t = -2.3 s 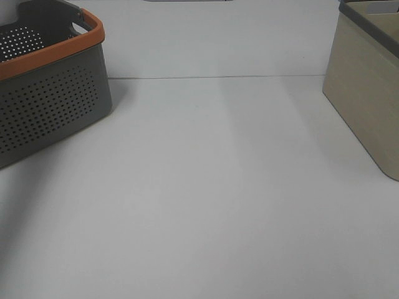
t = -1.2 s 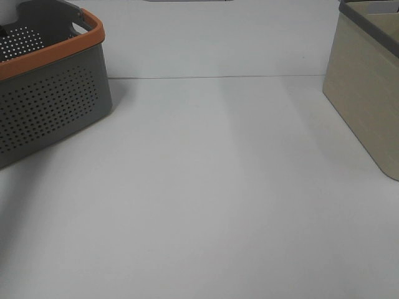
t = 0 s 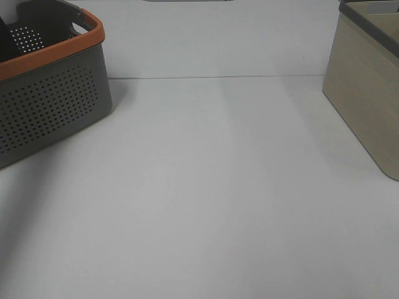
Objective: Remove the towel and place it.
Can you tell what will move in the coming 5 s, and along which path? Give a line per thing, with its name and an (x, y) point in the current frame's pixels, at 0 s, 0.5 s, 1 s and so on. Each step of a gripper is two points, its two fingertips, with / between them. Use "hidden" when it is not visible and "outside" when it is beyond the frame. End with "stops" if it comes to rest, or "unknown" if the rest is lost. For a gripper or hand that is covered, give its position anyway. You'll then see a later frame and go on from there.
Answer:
dark grey towel: (5, 47) (14, 24) hidden (69, 22) (96, 28) (127, 45) (158, 64) (189, 83) (196, 81) stops
right gripper: outside outside outside outside outside outside outside (284, 117)/(319, 87) (288, 94)/(325, 67) (246, 126)/(280, 97) (201, 156)/(228, 128)

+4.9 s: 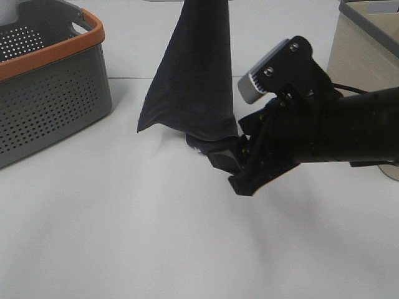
dark grey towel: (195, 83) (202, 86) (201, 89) (203, 90) (205, 91) (211, 91) (212, 91) (211, 90) (203, 86) (172, 80) (180, 64)
right gripper: (209, 157)/(240, 125) (178, 153)/(193, 136) (147, 125)/(161, 112) (111, 123)/(129, 110) (105, 110)/(125, 101) (119, 111)/(138, 106) (123, 116)/(137, 114) (117, 125)/(124, 122) (124, 127)/(124, 121) (150, 75)/(149, 67) (211, 62)/(208, 53)

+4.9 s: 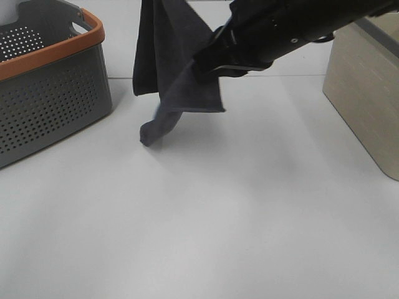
dark grey towel: (176, 65) (205, 57) (239, 65) (231, 52) (223, 39) (225, 59) (222, 115) (217, 130) (206, 143) (208, 146) (210, 150)
left gripper: outside outside outside outside outside outside (142, 74)/(142, 68) (132, 118)/(132, 113) (118, 145)/(118, 139) (109, 100)/(110, 92) (100, 55)/(102, 46)
right gripper: (197, 71)/(195, 61) (292, 10)/(289, 4) outside outside outside (296, 35)/(294, 30) (286, 103)/(286, 98) (278, 153)/(278, 148) (278, 168)/(278, 158) (280, 138)/(285, 122) (281, 107)/(293, 86)

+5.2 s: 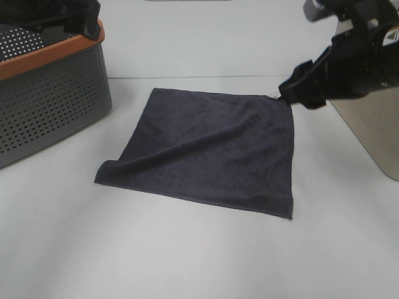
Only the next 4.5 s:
right gripper: (282, 95)/(295, 71) (287, 38)/(325, 32) outside outside outside outside outside outside outside outside

